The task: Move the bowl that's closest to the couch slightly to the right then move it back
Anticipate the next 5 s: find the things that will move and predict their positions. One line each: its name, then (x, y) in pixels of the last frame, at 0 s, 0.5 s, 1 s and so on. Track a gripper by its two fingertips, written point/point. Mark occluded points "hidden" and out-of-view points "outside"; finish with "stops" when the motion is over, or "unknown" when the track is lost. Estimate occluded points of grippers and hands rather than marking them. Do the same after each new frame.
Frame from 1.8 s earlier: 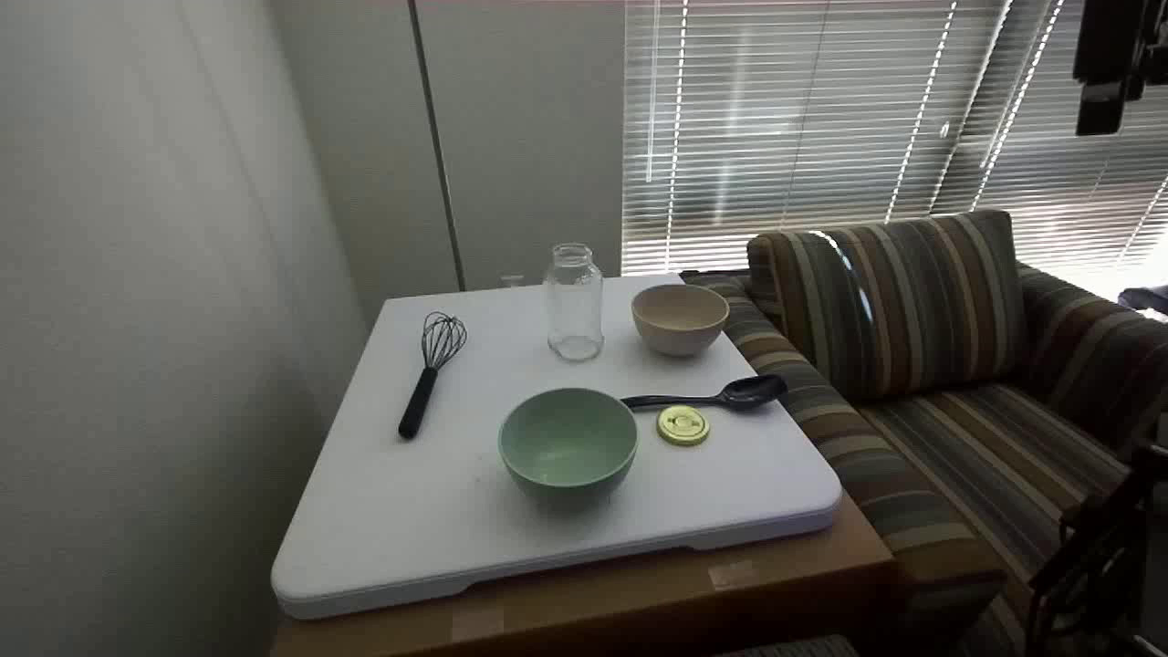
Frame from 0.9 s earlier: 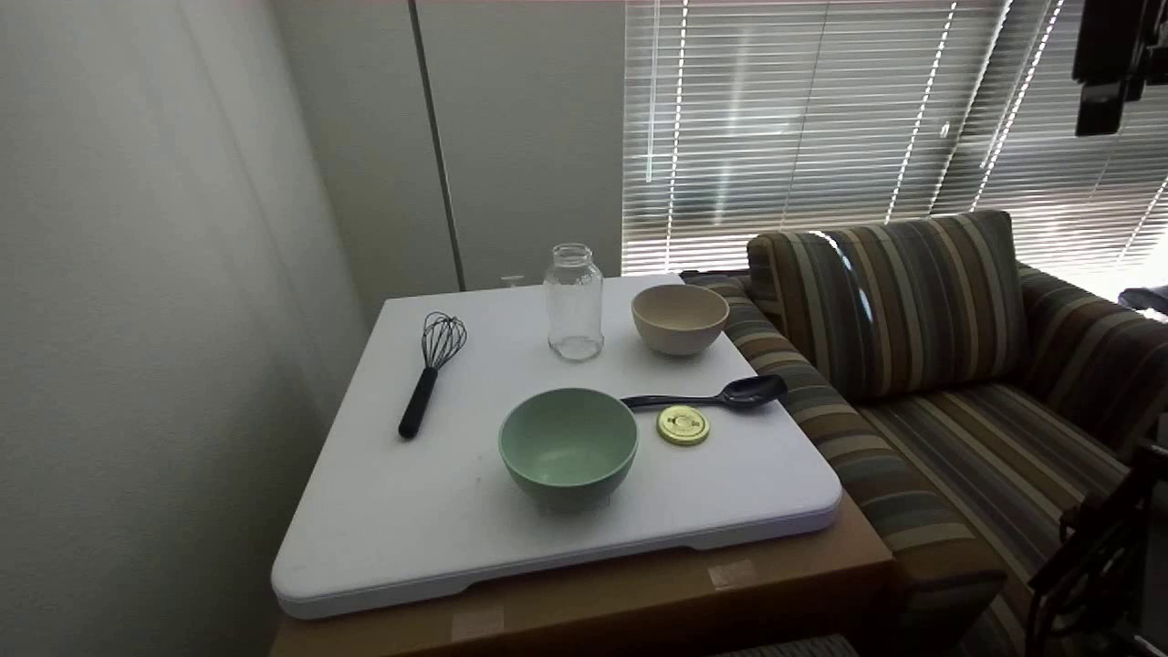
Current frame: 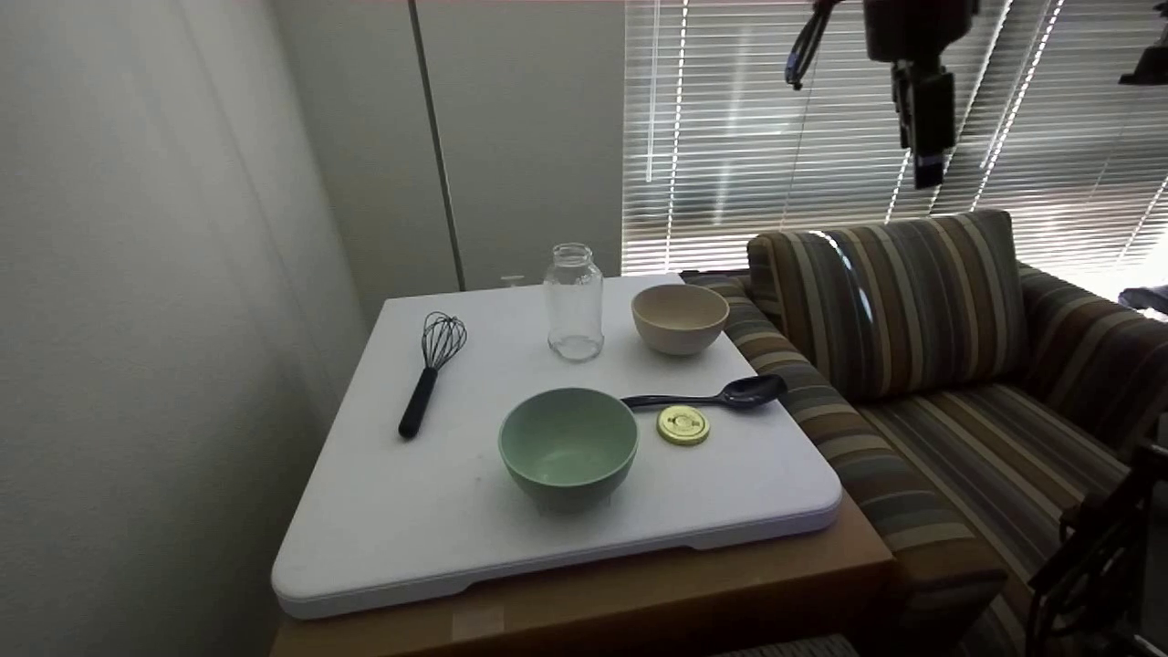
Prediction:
beige bowl: (679, 319) (679, 319) (679, 319) (679, 319) (679, 319) (679, 319) (680, 319) (682, 314) (675, 284) (673, 260) (671, 273)
gripper: (910, 144)/(927, 181) (815, 147)/(831, 177) (763, 202)/(769, 232) (704, 247)/(701, 276) (686, 268)/(684, 295) (648, 287)/(649, 321) (652, 303)/(653, 334) (654, 326)/(655, 338) (670, 310)/(671, 312) (677, 275)/(677, 277) (671, 291)/(671, 292)

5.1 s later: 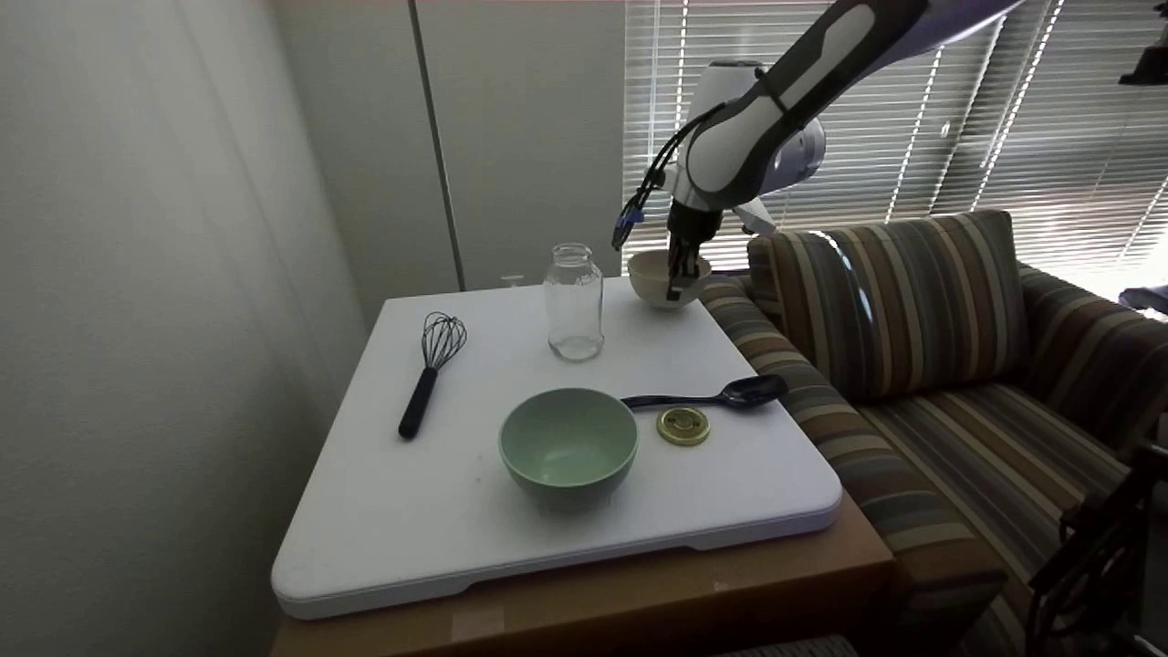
gripper: (671, 296)/(672, 297) (680, 294)/(682, 298) (675, 255)/(682, 279) (673, 154)/(681, 195) (672, 187)/(674, 224) (670, 189)/(674, 225) (673, 216)/(690, 246) (688, 249)/(715, 270) (676, 270)/(699, 293) (672, 286)/(687, 305) (671, 296)/(675, 302)

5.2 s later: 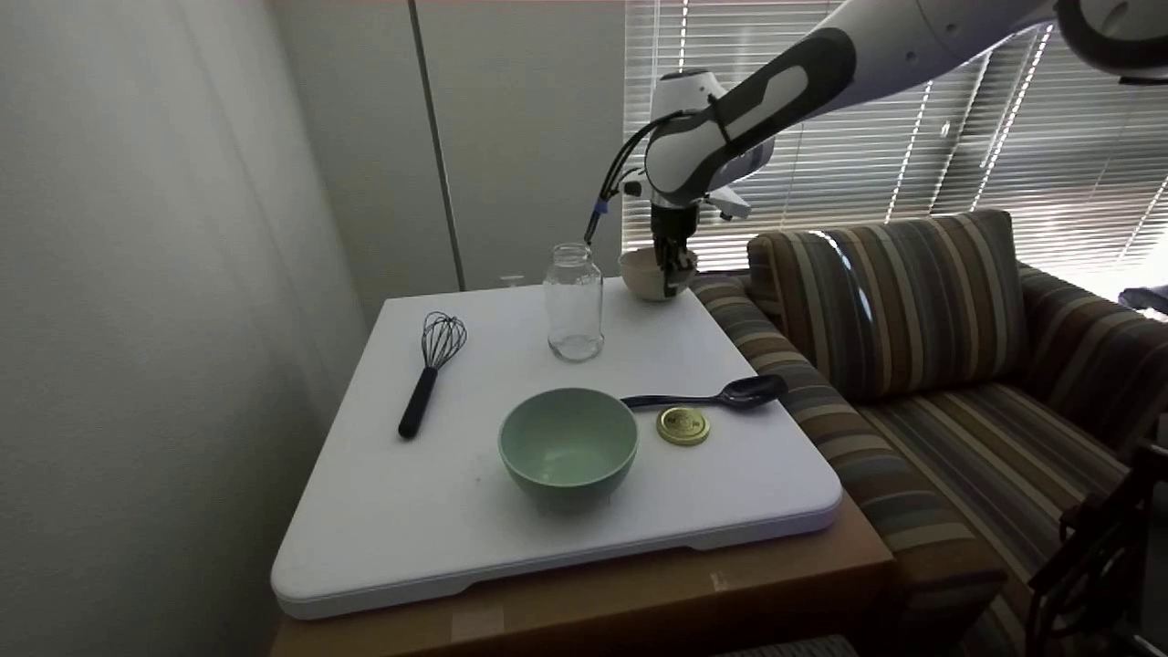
beige bowl: (657, 274) (663, 279) (668, 284) (672, 296) (675, 305) (680, 313) (685, 317) (694, 317) stops
gripper: (668, 292)/(670, 295) (662, 297)/(662, 299) (665, 307)/(665, 309) (664, 316)/(664, 318) (662, 330)/(661, 332) (669, 341)/(668, 344) (680, 350)/(680, 353) (691, 353)/(692, 374) (703, 337)/(707, 380) (694, 329)/(698, 373) (683, 257)/(689, 304)

